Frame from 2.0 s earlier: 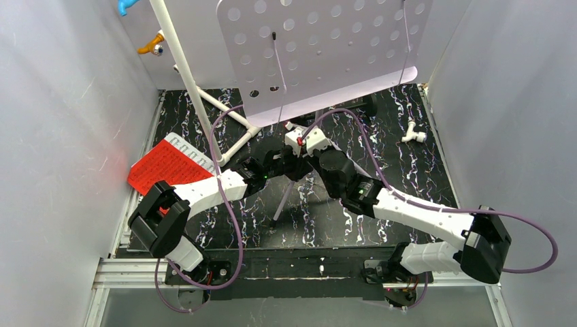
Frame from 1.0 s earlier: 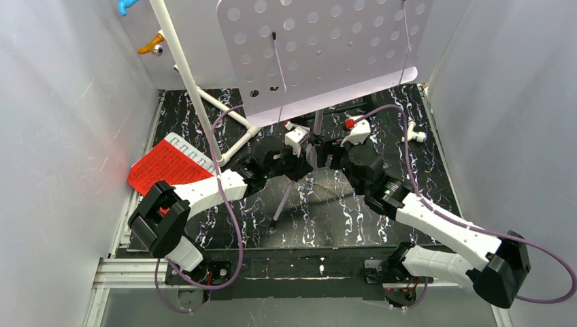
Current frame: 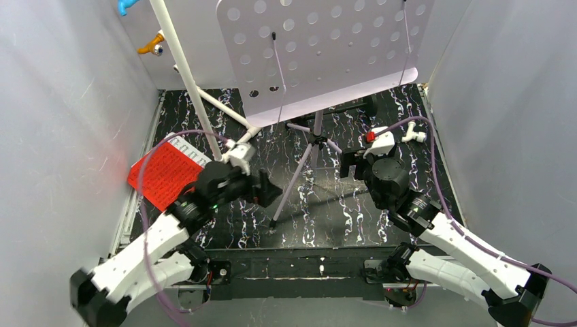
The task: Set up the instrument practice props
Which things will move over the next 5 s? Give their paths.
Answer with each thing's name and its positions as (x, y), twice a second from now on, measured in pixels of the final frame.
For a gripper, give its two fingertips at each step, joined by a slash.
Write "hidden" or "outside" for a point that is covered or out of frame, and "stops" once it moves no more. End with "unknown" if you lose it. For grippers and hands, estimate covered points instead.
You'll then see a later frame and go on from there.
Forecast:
red sheet music: (172, 179) (172, 179) (196, 200) (218, 217) (218, 216) (217, 214) stops
white sheet music: (178, 173) (178, 173) (201, 191) (221, 209) (220, 208) (218, 207) stops
robot's left gripper: (262, 180)/(282, 190) (190, 194)/(215, 179) (173, 181)/(189, 163) (195, 200)/(210, 180) (215, 207)/(238, 192) (195, 220)/(214, 199) (196, 230)/(209, 206) stops
robot's right gripper: (342, 153)/(370, 148) (327, 162)/(352, 154) (329, 168)/(354, 161) (310, 185)/(331, 175) (283, 206)/(302, 191) (247, 226)/(263, 211) (232, 211)/(252, 197) (233, 204)/(252, 193) (233, 208)/(253, 196) (233, 208)/(250, 198) (234, 211)/(250, 202)

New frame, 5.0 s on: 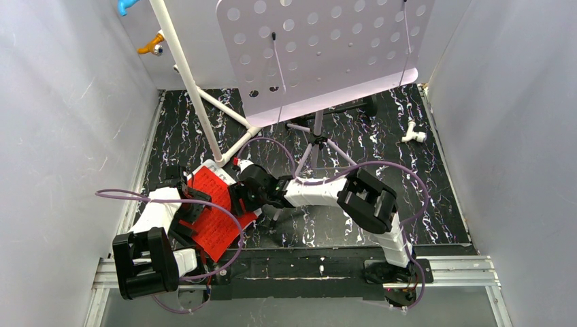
red sheet music: (214, 212) (211, 212) (210, 212) (209, 212) (213, 207) (235, 196) (262, 220) (283, 242) (289, 245) (283, 241) (259, 219)
robot's left gripper: (196, 232)/(209, 210) (197, 232)/(209, 210) (197, 232)/(209, 210) (197, 232)/(209, 209) (190, 212)/(204, 187) (210, 173)/(225, 163) (249, 189)/(258, 204) (289, 213)/(290, 237) (300, 227)/(302, 241) (289, 227)/(289, 228) (242, 198)/(242, 198)
robot's right gripper: (232, 213)/(246, 206) (228, 213)/(245, 208) (224, 212)/(240, 209) (223, 206)/(238, 206) (232, 205)/(232, 205) (265, 203)/(265, 203) (305, 227)/(305, 227) (307, 236)/(307, 236) (313, 239)/(313, 239) (307, 238)/(312, 211) (283, 218)/(287, 194)

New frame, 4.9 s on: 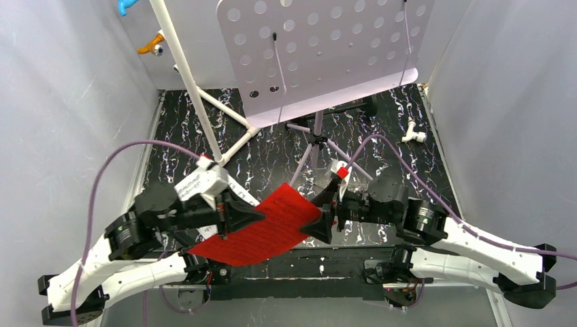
red sheet music: (261, 228) (255, 194) (258, 161) (262, 101) (276, 43) (315, 43) (331, 42) (340, 40) (344, 39) (345, 39) (350, 39)
robot's left gripper: (267, 214)/(267, 214) (236, 182)/(236, 182) (223, 158)/(223, 158) (206, 142)/(225, 158) (230, 125)/(258, 138) (266, 103)/(297, 117) (270, 88)/(297, 96) (272, 73)/(287, 74) (288, 71)/(293, 72) (293, 71)/(294, 72) (295, 75)/(296, 75)
robot's right gripper: (298, 228)/(307, 204) (278, 211)/(275, 189) (286, 190)/(284, 183) (296, 117)/(296, 117) (314, 54)/(314, 54) (371, 46)/(371, 46) (381, 36)/(381, 36) (379, 42)/(379, 42) stops

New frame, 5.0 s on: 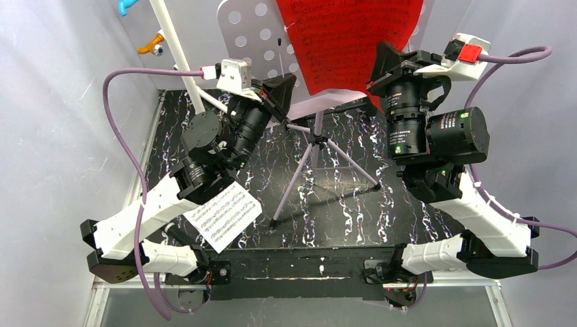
red sheet music: (350, 39) (323, 41) (308, 44) (299, 45) (292, 46) (289, 46) (288, 46) (289, 50) stops
robot's left gripper: (293, 74)/(295, 74) (296, 75)/(297, 75) (295, 75)/(296, 75) (294, 75)/(295, 75) (292, 74)/(293, 74) (292, 75)/(293, 75) (287, 75)/(290, 75) (273, 76)/(290, 81) (227, 103)/(253, 112) (214, 110)/(248, 115) (217, 97)/(256, 100)
robot's right gripper: (383, 41)/(383, 41) (355, 43)/(355, 43) (334, 48)/(334, 48) (325, 50)/(325, 50) (321, 47)/(321, 47) (316, 47)/(316, 47) (316, 48)/(316, 48) (312, 50)/(315, 50) (312, 70)/(343, 65) (329, 83)/(359, 75) (312, 85)/(334, 80)

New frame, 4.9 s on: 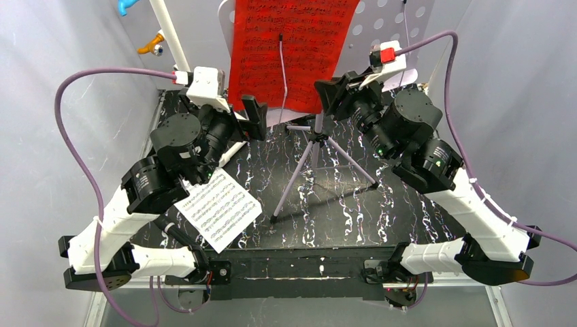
red sheet music: (290, 52) (283, 50) (277, 51) (277, 51) (279, 50) stops
robot's left gripper: (226, 97)/(264, 102) (221, 107)/(252, 110) (225, 111)/(252, 115) (239, 111)/(271, 116) (233, 113)/(265, 117) (231, 117)/(263, 122) (221, 128)/(251, 133) (232, 167)/(259, 170) (260, 198)/(286, 199) (269, 186)/(295, 186) (270, 184)/(295, 184)
robot's right gripper: (316, 81)/(327, 78) (322, 67)/(322, 67) (316, 68)/(316, 68) (319, 66)/(319, 66) (330, 59)/(330, 59) (333, 74)/(362, 59) (355, 138)/(381, 120) (323, 183)/(346, 171) (337, 170)/(362, 166) (332, 161)/(354, 155) (331, 159)/(349, 153)

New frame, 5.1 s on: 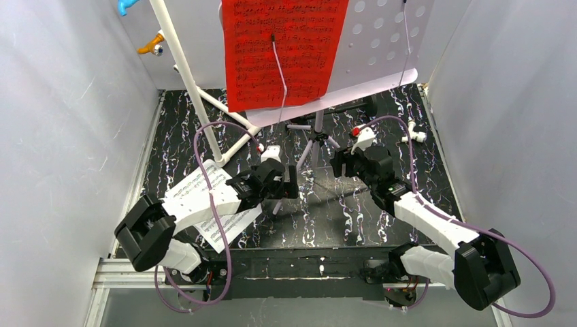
red sheet music: (282, 49) (267, 38) (258, 32) stops
white sheet music: (214, 206) (212, 205) (211, 205) (210, 205) (213, 209) (219, 219) (222, 222) (222, 223) (223, 224) (228, 232) (269, 237)
lilac music stand: (322, 78) (314, 69) (310, 65) stops
robot's left gripper: (271, 187)/(296, 187) (263, 175)/(288, 174) (253, 177)/(278, 175) (214, 210)/(238, 199) (212, 220)/(231, 202) (222, 237)/(238, 215) (223, 240)/(240, 218) (225, 240)/(241, 219) (220, 230)/(236, 210) (233, 187)/(250, 189) (278, 202)/(276, 222)
robot's right gripper: (330, 160)/(349, 154) (329, 162)/(344, 157) (325, 166)/(343, 161) (327, 180)/(347, 175) (283, 224)/(300, 217) (255, 212)/(272, 214) (241, 219)/(254, 223) (247, 222)/(255, 224) (255, 219)/(255, 219) (267, 224)/(267, 224) (306, 233)/(306, 233)

